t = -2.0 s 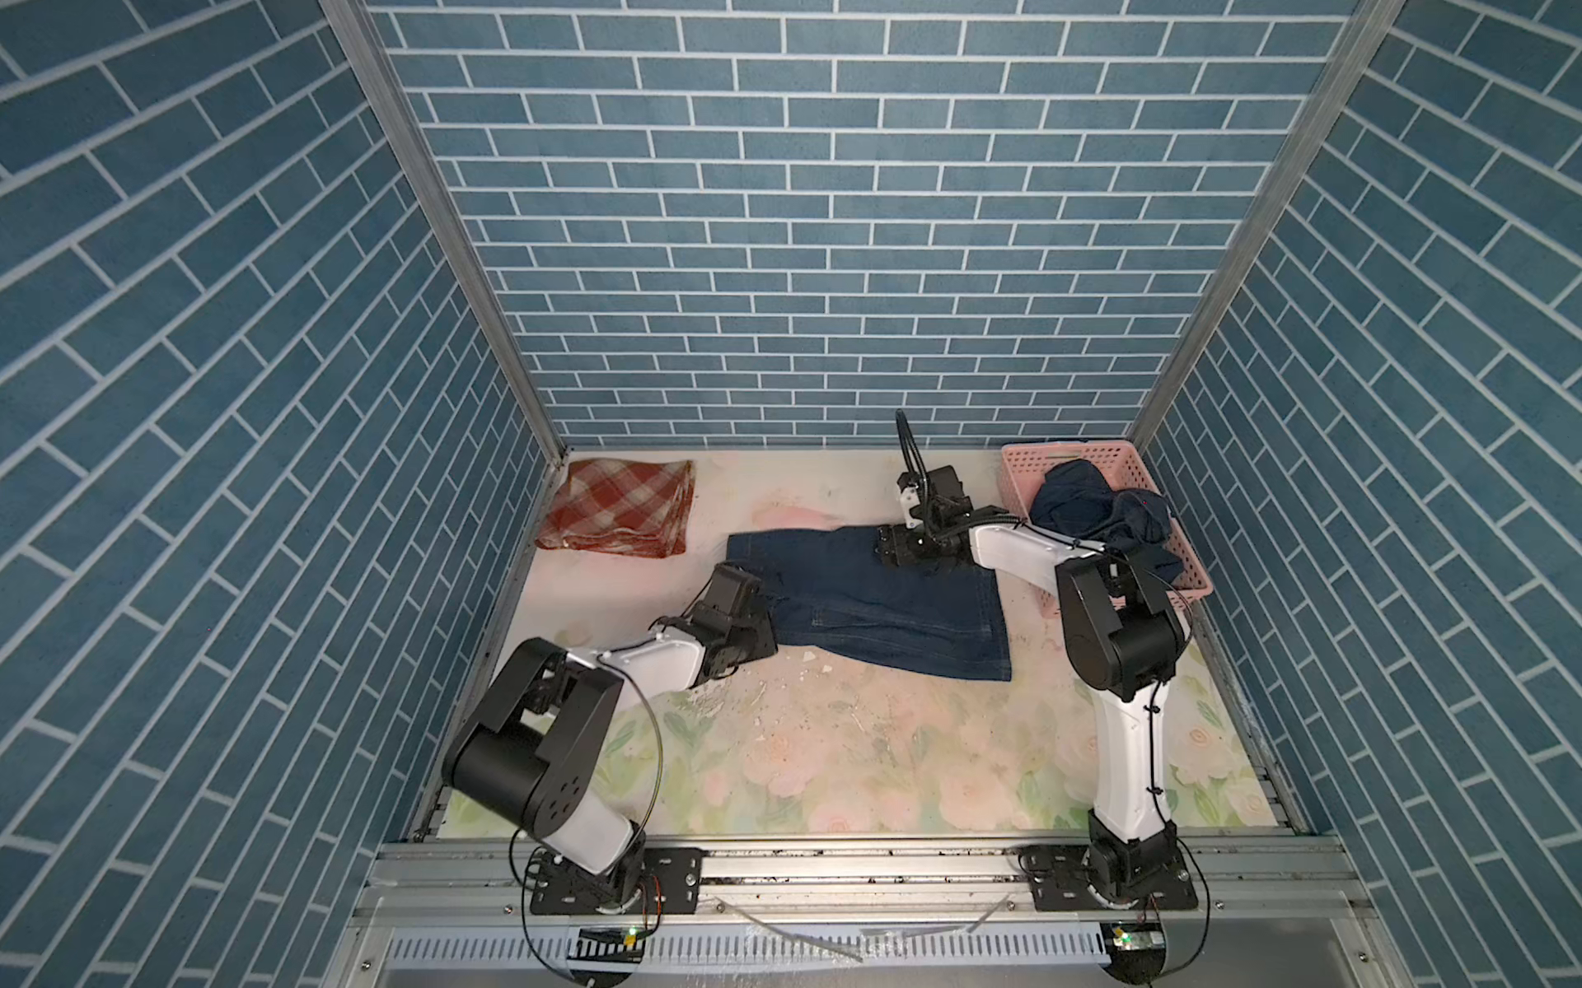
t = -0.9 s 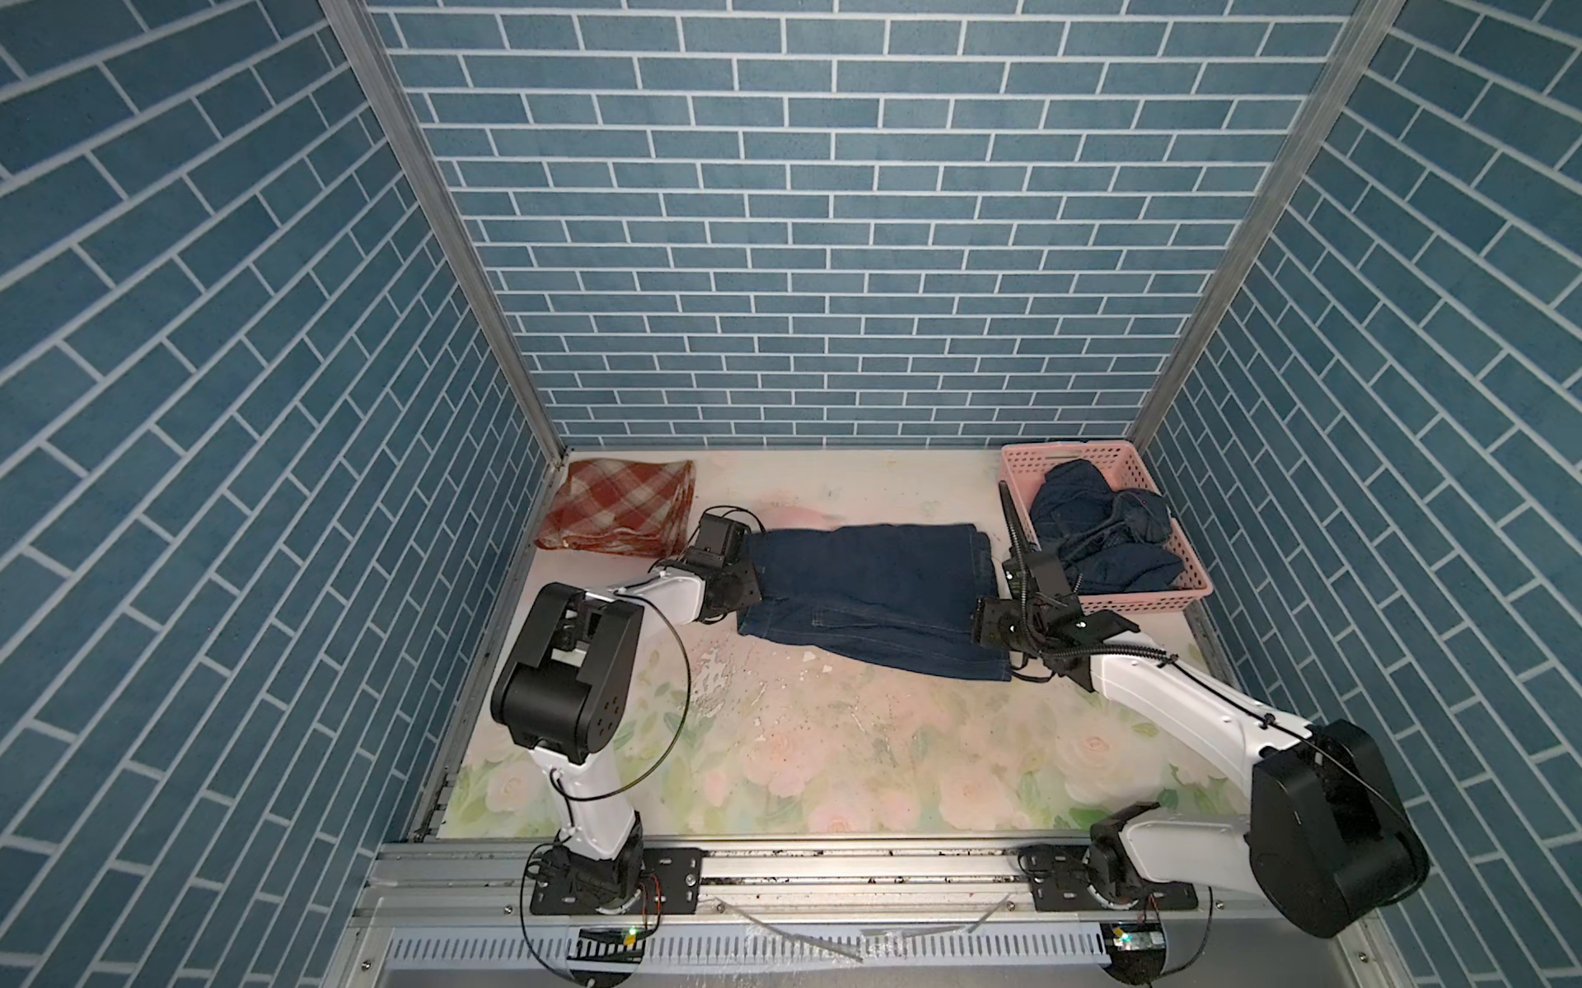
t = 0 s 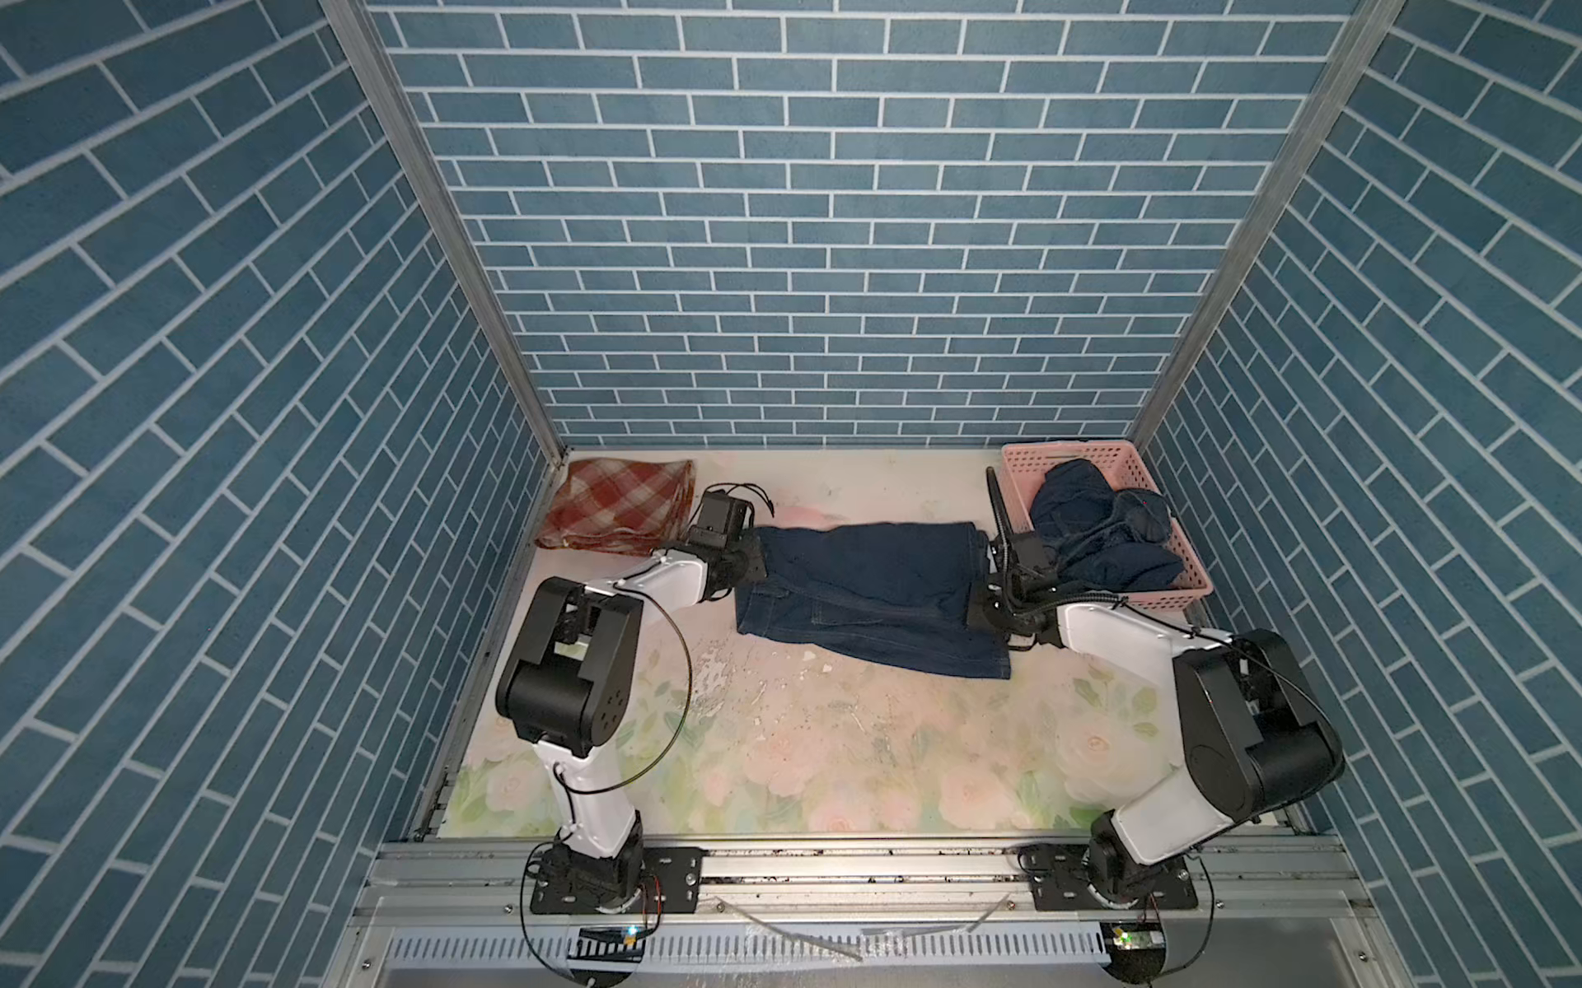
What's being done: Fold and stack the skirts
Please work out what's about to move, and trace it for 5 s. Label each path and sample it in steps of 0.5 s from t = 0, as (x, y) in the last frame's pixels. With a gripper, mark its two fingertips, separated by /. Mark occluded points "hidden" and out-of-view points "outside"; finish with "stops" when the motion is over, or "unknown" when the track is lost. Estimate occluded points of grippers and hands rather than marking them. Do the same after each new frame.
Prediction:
robot's left gripper: (748, 563)/(750, 562) (757, 485)/(759, 485) (751, 537)/(753, 536) (745, 581)/(746, 581) (737, 576)/(738, 575) (728, 581)/(735, 580) (701, 573)/(747, 563) (724, 577)/(766, 567) (745, 575)/(748, 574) (740, 540)/(744, 540) (820, 526)/(825, 528)
robot's right gripper: (974, 609)/(976, 609) (1009, 507)/(1011, 507) (1018, 529)/(1020, 529) (989, 657)/(991, 657) (984, 645)/(986, 645) (972, 662)/(975, 662) (964, 627)/(1005, 638) (958, 624)/(995, 637) (959, 623)/(996, 635) (961, 595)/(997, 605) (952, 592)/(980, 603)

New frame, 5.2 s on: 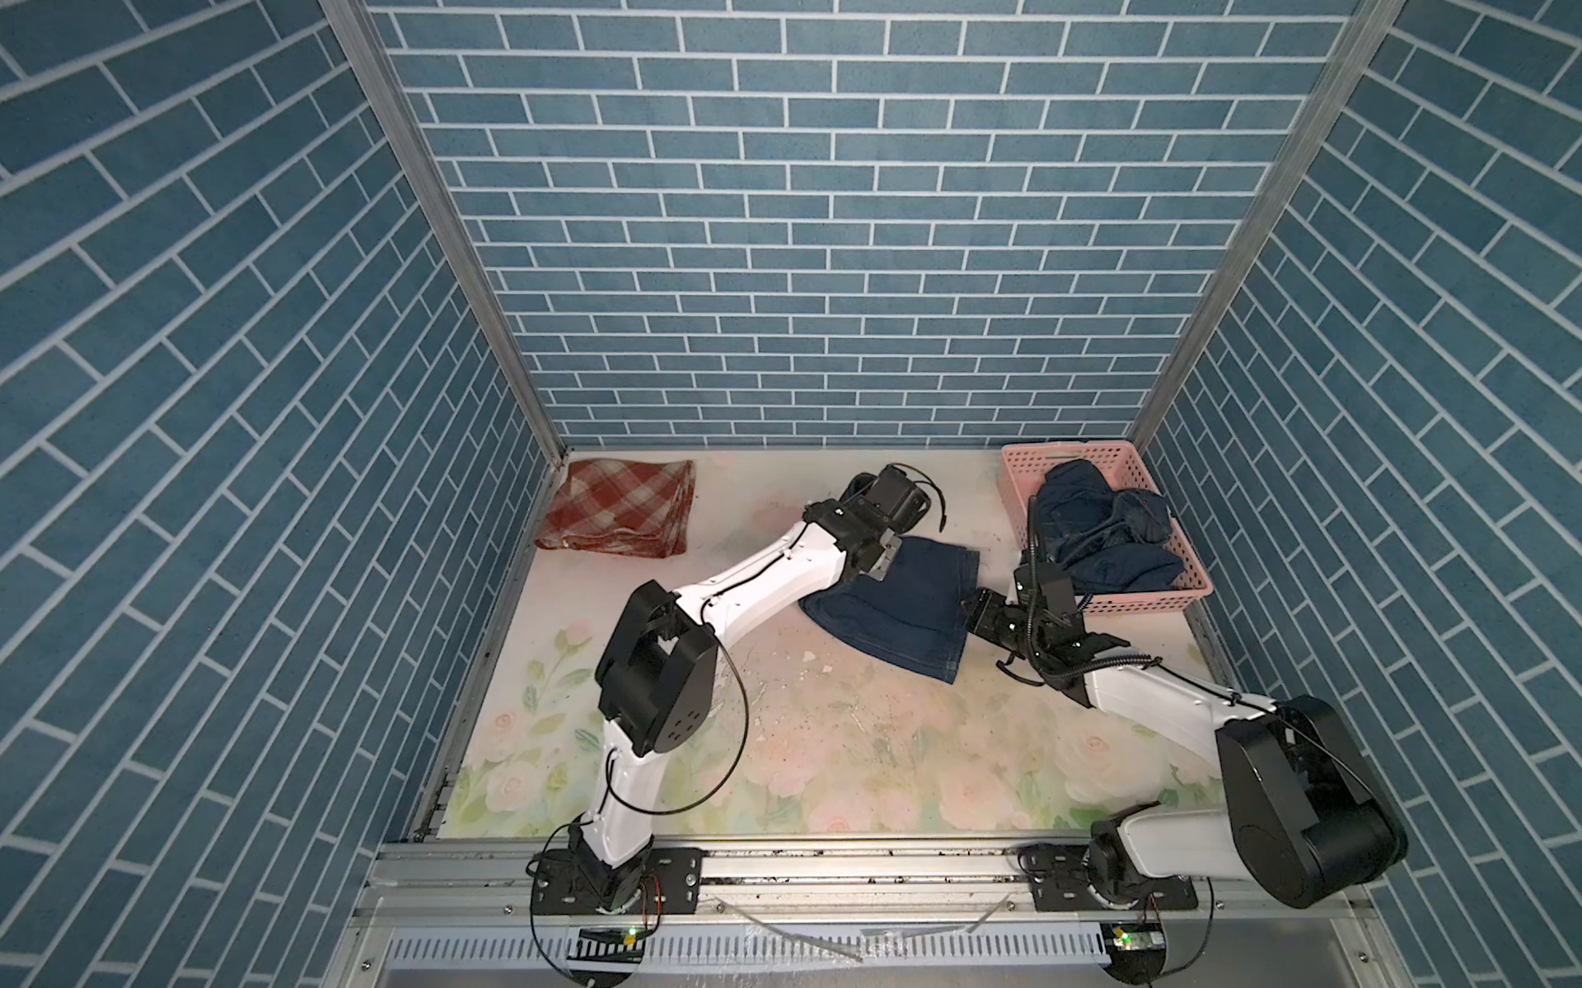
robot's left gripper: (856, 539)/(860, 541) (890, 567)/(894, 570) (908, 562)/(912, 564) (920, 591)/(925, 593) (902, 568)/(959, 578) (837, 561)/(891, 566) (817, 575)/(869, 580) (814, 578)/(865, 584) (802, 573)/(853, 578) (775, 602)/(827, 609) (806, 620)/(854, 640)
robot's right gripper: (961, 601)/(988, 614) (962, 621)/(973, 630) (955, 615)/(956, 615) (959, 614)/(966, 621) (990, 612)/(1014, 634) (963, 574)/(990, 588) (920, 599)/(951, 609) (923, 596)/(924, 596) (931, 588)/(932, 589) (927, 547)/(928, 548) (926, 541)/(927, 542)

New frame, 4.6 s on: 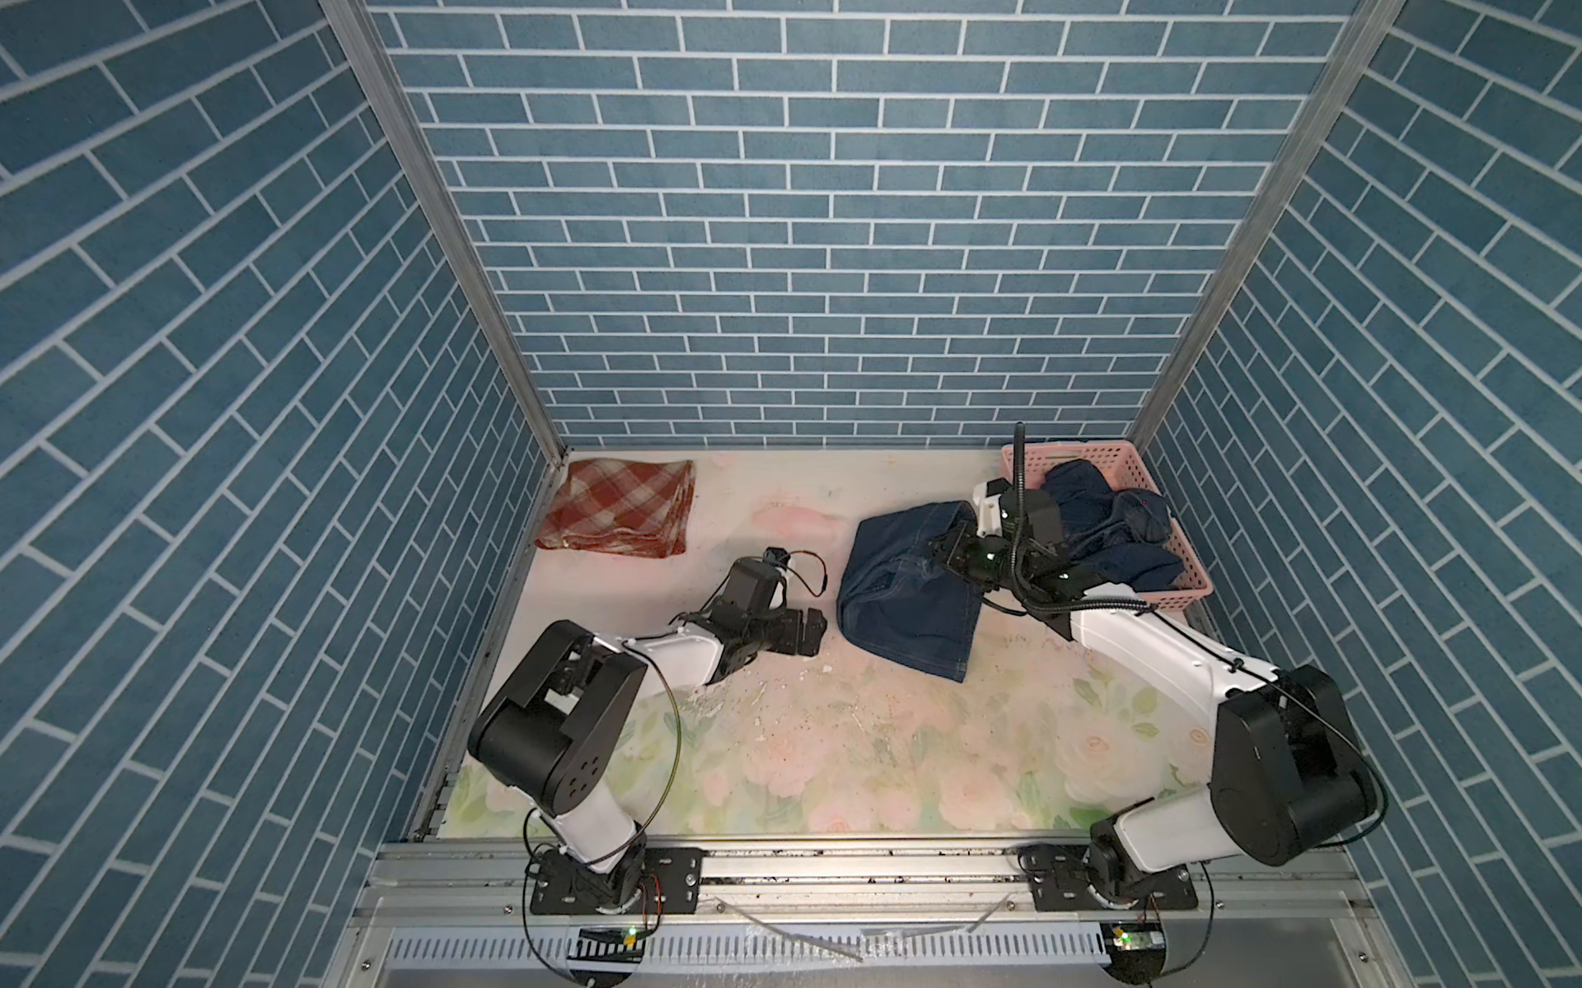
robot's left gripper: (776, 617)/(826, 625) (813, 610)/(861, 629) (805, 598)/(851, 607) (811, 605)/(841, 607) (813, 608)/(839, 608) (816, 614)/(839, 614) (812, 608)/(847, 611) (851, 557)/(893, 567) (851, 578)/(890, 590) (839, 585)/(879, 598) (853, 559)/(891, 556)
robot's right gripper: (926, 542)/(928, 543) (926, 542)/(927, 543) (933, 540)/(935, 541) (936, 569)/(937, 570) (934, 600)/(935, 601) (939, 619)/(940, 621) (940, 635)/(942, 636) stops

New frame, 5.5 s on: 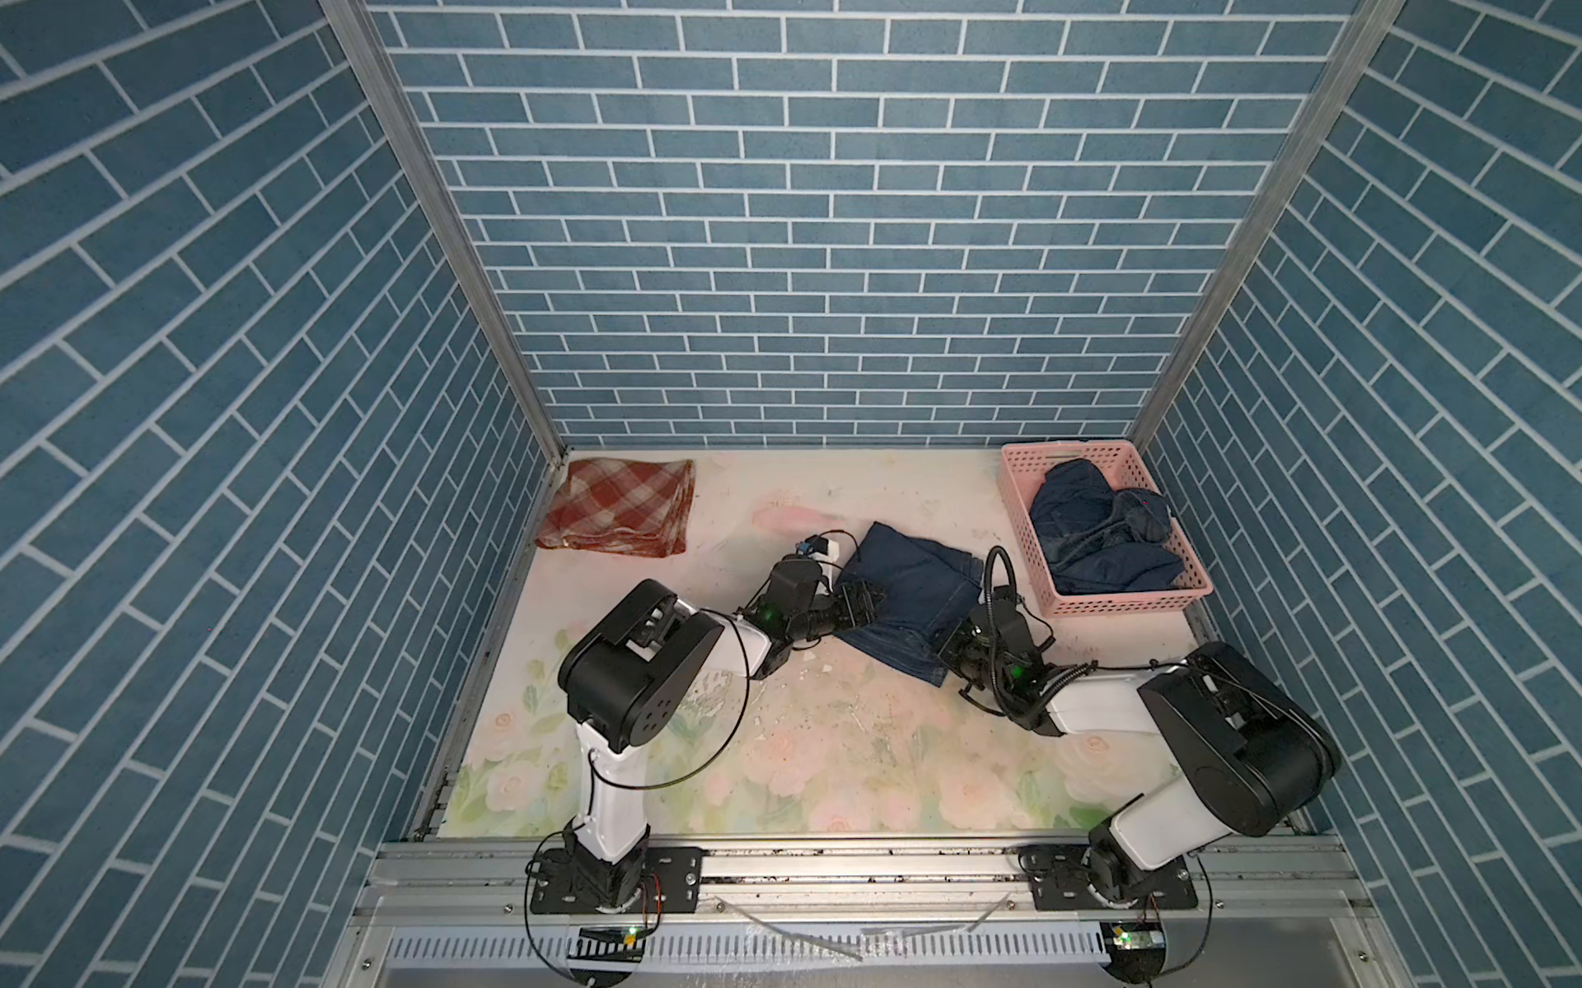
blue denim skirt: (905, 598) (905, 603) (905, 603) (905, 602) (905, 600) (905, 600) (903, 604) (872, 618) (857, 625) stops
robot's left gripper: (858, 607)/(889, 597) (872, 546)/(909, 538) (892, 555)/(924, 545) (869, 543)/(905, 537) (841, 563)/(881, 574) (863, 555)/(897, 565) (886, 565)/(889, 565) (835, 579)/(839, 579) (805, 602)/(809, 601) (802, 591)/(838, 584) (808, 583)/(847, 582)
robot's right gripper: (935, 636)/(936, 637) (936, 637)/(937, 638) (936, 637)/(937, 638) (936, 637)/(938, 638) (936, 637)/(938, 638) (937, 637)/(938, 638) (939, 639)/(940, 640) (926, 598)/(962, 605) (882, 603)/(899, 606) stops

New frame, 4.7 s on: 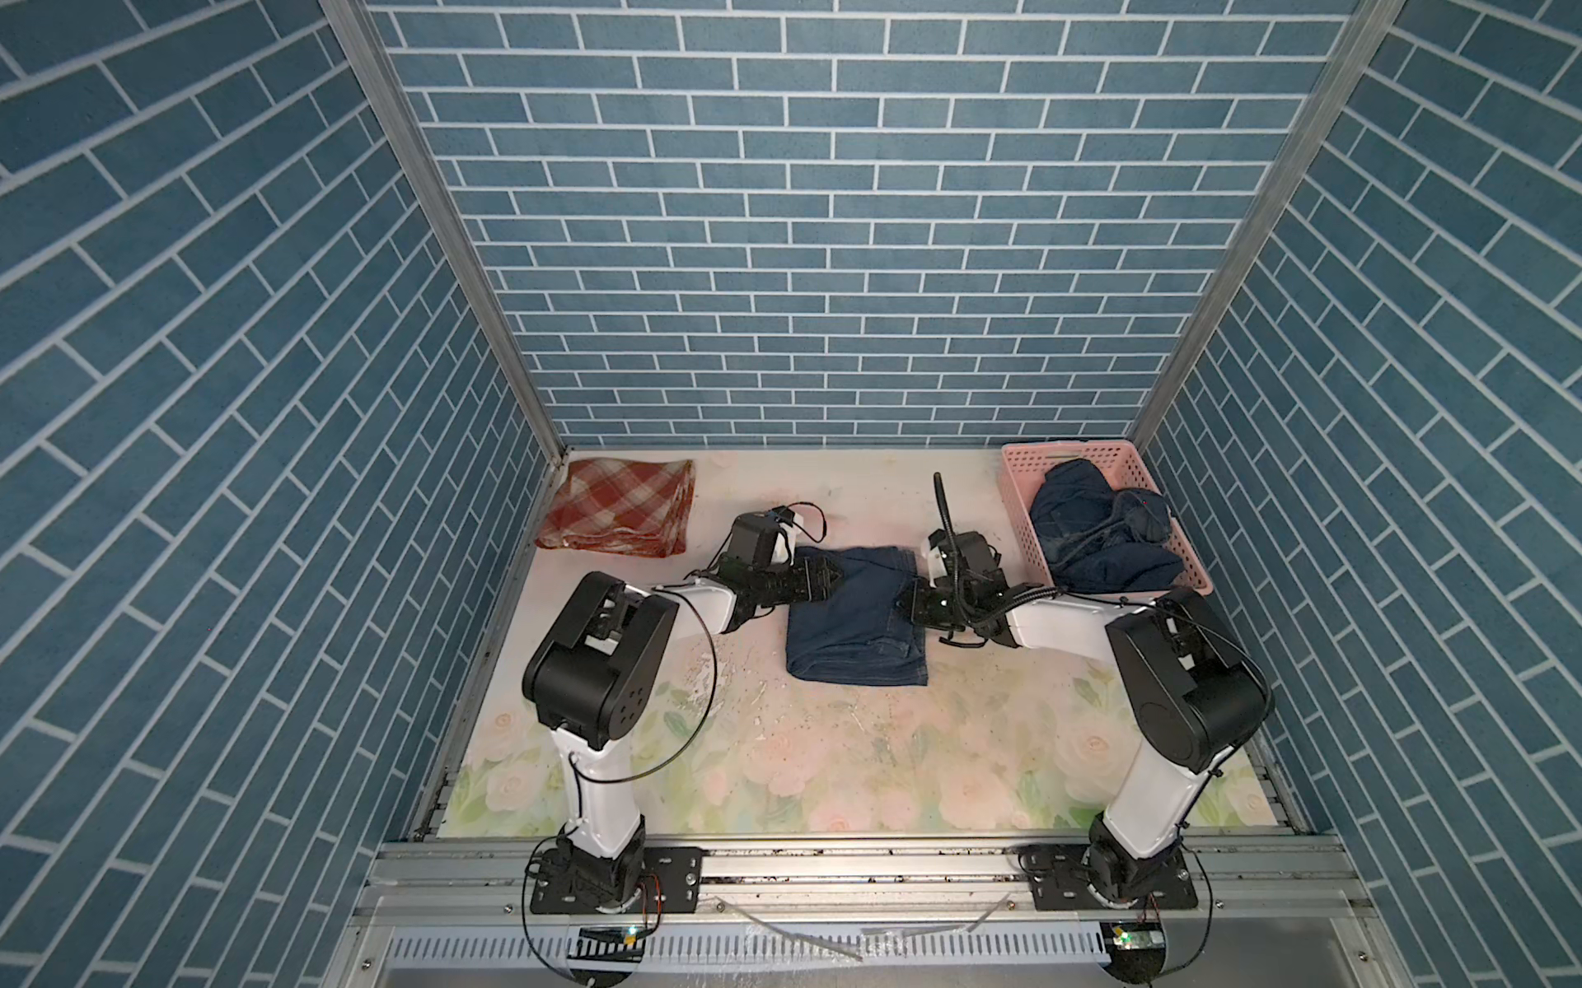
blue denim skirt: (855, 615) (855, 615) (855, 615) (855, 615) (853, 595) (795, 536) (750, 483) (710, 432) (656, 460) (624, 488) (618, 494)
robot's left gripper: (810, 581)/(845, 576) (798, 582)/(840, 582) (793, 571)/(835, 569) (824, 569)/(844, 569) (821, 544)/(827, 543) (745, 482)/(752, 480) (711, 435)/(717, 432) (684, 395)/(689, 391) (617, 409)/(623, 404) (552, 498)/(560, 485) (524, 532)/(554, 484)
robot's right gripper: (893, 604)/(906, 607) (892, 605)/(903, 607) (893, 606)/(903, 607) (893, 605)/(903, 607) (906, 569)/(942, 571) (918, 561)/(962, 562) stops

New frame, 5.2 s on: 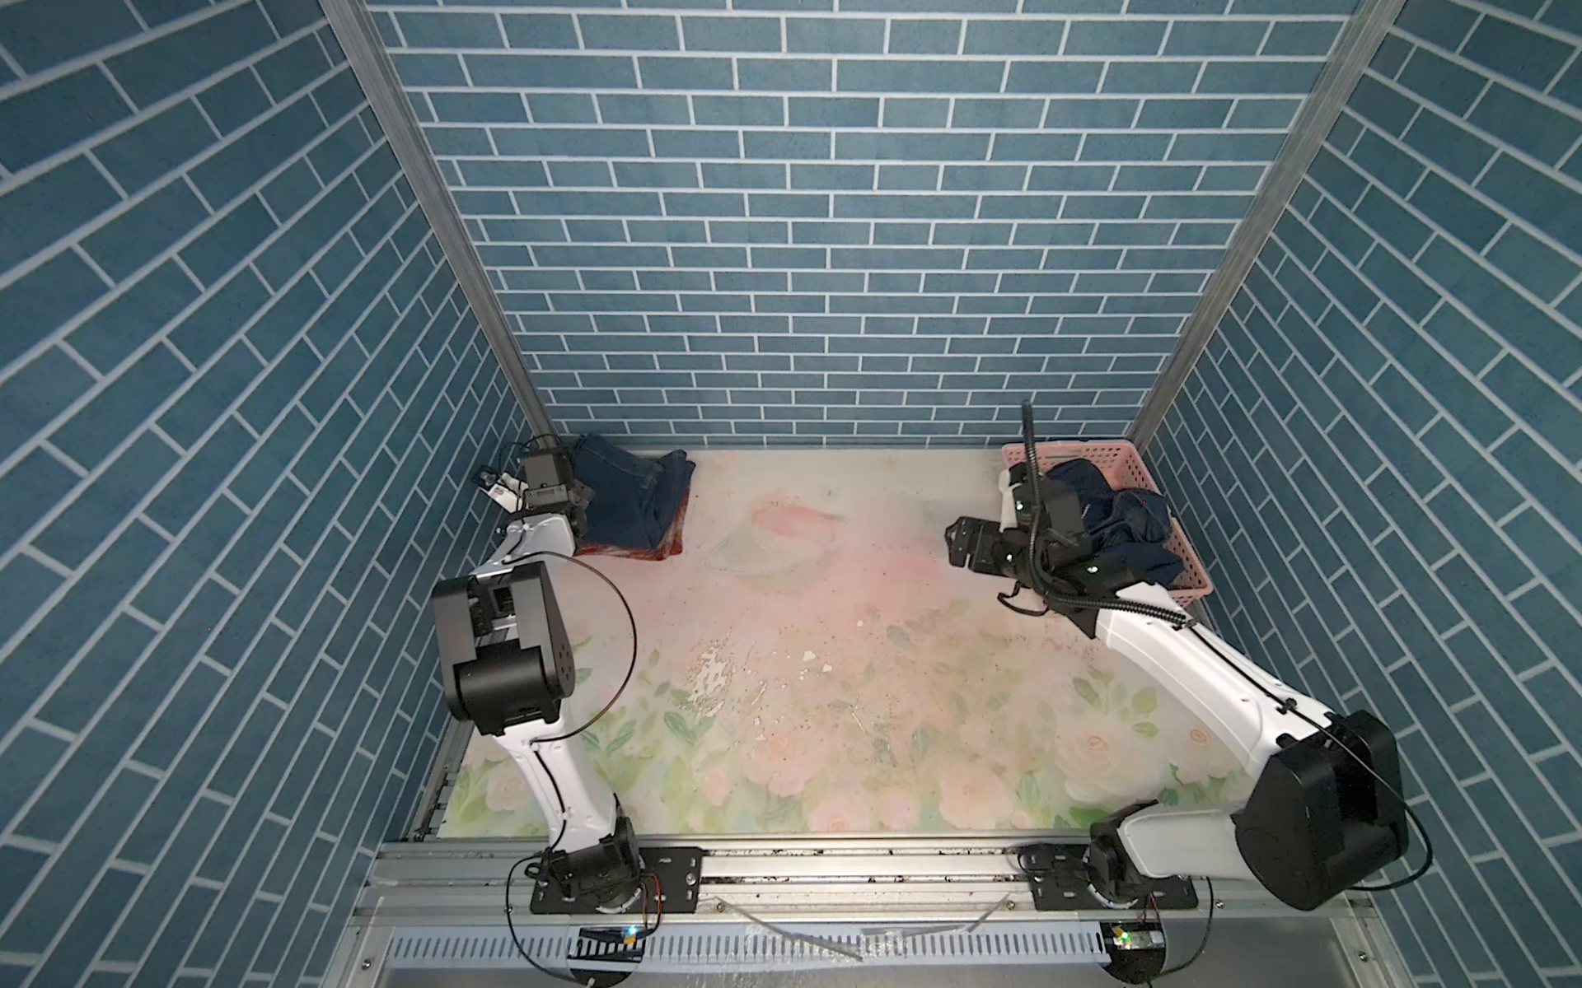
dark navy denim skirt: (1100, 531) (1100, 531) (1100, 531) (1096, 513) (1074, 490) (977, 502) (874, 565) (840, 585) stops
robot's left gripper: (524, 538)/(559, 492) (607, 480)/(665, 457) (749, 500)/(809, 524) (739, 507)/(799, 530) (661, 500)/(723, 501) (636, 496)/(696, 487) (632, 496)/(690, 484) (695, 512)/(753, 513) (784, 550)/(837, 579) (785, 540)/(840, 572) (786, 530)/(842, 560)
robot's right gripper: (949, 533)/(1001, 541) (1065, 521)/(1112, 546) (1073, 523)/(1096, 539) (1113, 476)/(1114, 477) (1066, 361)/(1068, 362) (945, 284)/(947, 284) (891, 575)/(918, 568) (950, 611)/(990, 612) (955, 616)/(992, 625) (939, 609)/(961, 615) (947, 556)/(948, 557)

